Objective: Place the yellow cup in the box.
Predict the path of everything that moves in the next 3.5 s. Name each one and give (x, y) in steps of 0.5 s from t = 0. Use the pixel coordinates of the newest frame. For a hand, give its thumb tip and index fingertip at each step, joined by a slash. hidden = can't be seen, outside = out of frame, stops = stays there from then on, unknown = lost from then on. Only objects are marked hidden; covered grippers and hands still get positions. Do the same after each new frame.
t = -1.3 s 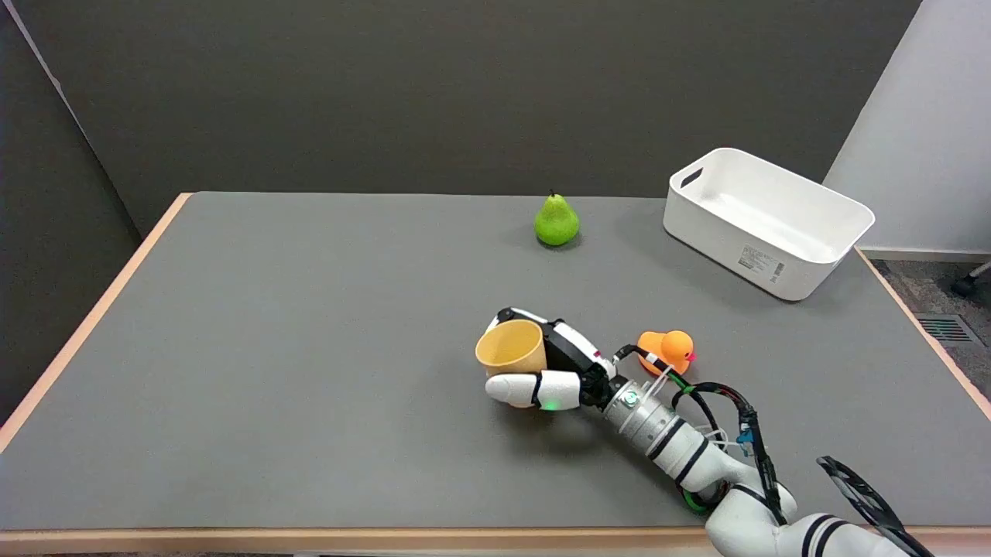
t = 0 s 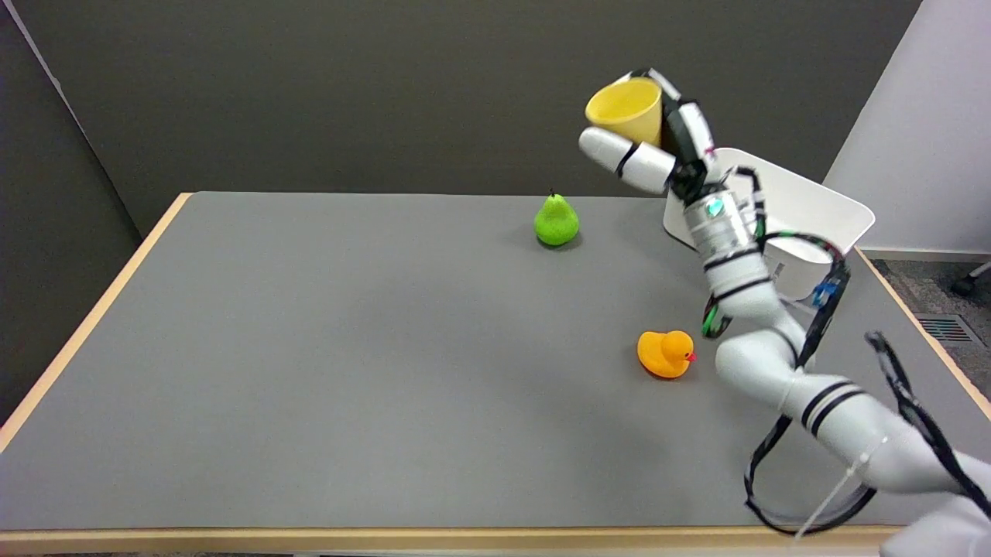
yellow cup: (629, 116) (682, 83) (737, 100) (766, 129) (774, 141) (761, 161) (744, 185) (734, 200)
white robot hand: (582, 139)/(613, 87) (633, 100)/(677, 56) (686, 111)/(739, 78) (717, 137)/(771, 109) (731, 147)/(779, 118) (734, 138)/(782, 110) (734, 125)/(784, 99) (734, 118)/(785, 93)

